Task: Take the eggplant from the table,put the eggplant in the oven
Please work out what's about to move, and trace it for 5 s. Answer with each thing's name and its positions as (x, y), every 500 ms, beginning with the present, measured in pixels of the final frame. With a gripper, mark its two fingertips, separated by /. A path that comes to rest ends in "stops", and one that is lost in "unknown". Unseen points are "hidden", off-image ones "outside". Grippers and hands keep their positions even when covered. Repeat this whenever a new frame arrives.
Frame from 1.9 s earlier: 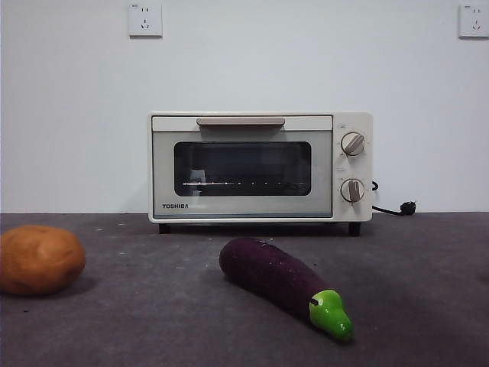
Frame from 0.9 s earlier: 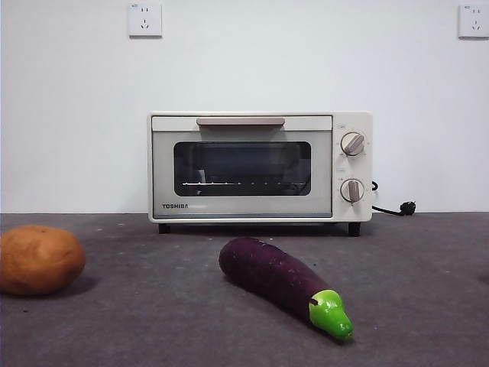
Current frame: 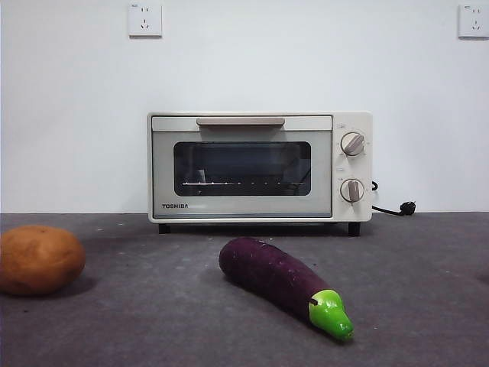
left gripper: outside outside outside outside outside (194, 34)/(196, 31) (213, 94)/(215, 91) (221, 101)/(224, 98) (224, 113)/(227, 110) (227, 116)/(230, 113) (243, 129)/(247, 126)

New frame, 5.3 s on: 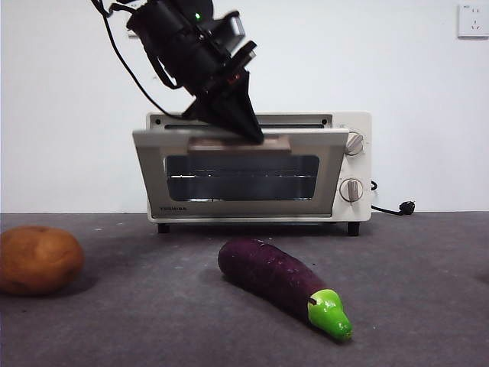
toaster oven door: (241, 173) (241, 190) (241, 225) stops
left gripper: (260, 143)/(264, 139) (265, 164)/(270, 159) (278, 157)/(284, 153) outside outside outside outside outside outside outside outside
right gripper: outside outside outside outside outside outside outside outside outside (254, 119)/(338, 142) (252, 194)/(345, 211)

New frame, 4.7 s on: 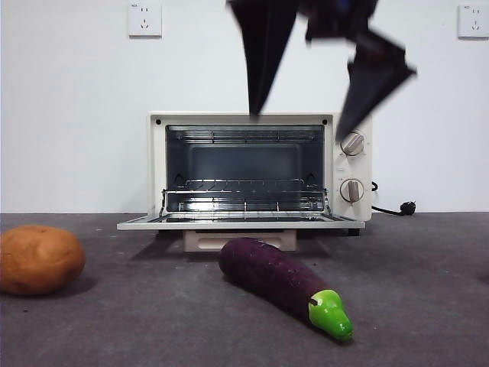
purple eggplant: (282, 284) (282, 284) (274, 285) (252, 222) (249, 145) (256, 131) (252, 146) (276, 163) (276, 171) (274, 175) (274, 175)
right gripper: (254, 119)/(338, 142) (251, 242)/(348, 255) (270, 307)/(322, 297) (258, 248)/(296, 235) (251, 165)/(290, 165) (254, 144)/(284, 150) (248, 154)/(267, 163) (265, 168)/(281, 177) (255, 165)/(286, 182) (252, 166)/(287, 185) (262, 140)/(300, 160)

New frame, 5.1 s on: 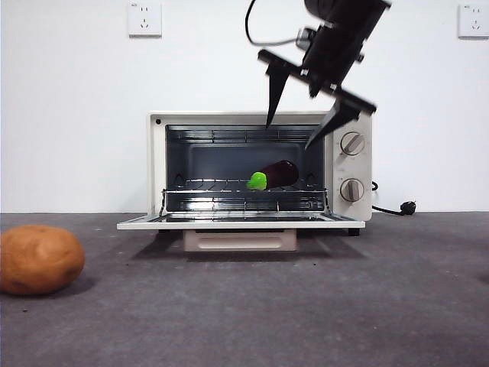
left gripper: outside outside outside outside outside outside outside (89, 40)/(93, 36) (104, 102)/(108, 98) (98, 183)/(102, 178) (98, 219)/(103, 213)
right gripper: (266, 129)/(305, 150) (272, 38)/(312, 62) outside outside outside outside outside outside outside outside outside

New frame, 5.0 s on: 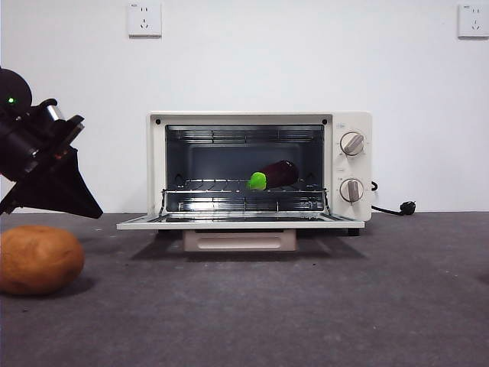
purple eggplant: (274, 175) (274, 175) (274, 175) (274, 171) (274, 166) (272, 165) (270, 166) (268, 170) stops
toaster oven door: (241, 225) (241, 225) (241, 225) (241, 209) (241, 192) (241, 173) (241, 167) stops
left gripper: (98, 219)/(102, 213) (111, 227)/(116, 221) (128, 250)/(133, 244) (137, 231)/(142, 225) (145, 203)/(149, 198) (152, 171)/(156, 167) (155, 160)/(157, 156) (156, 160)/(158, 155) (154, 103)/(156, 99) outside outside

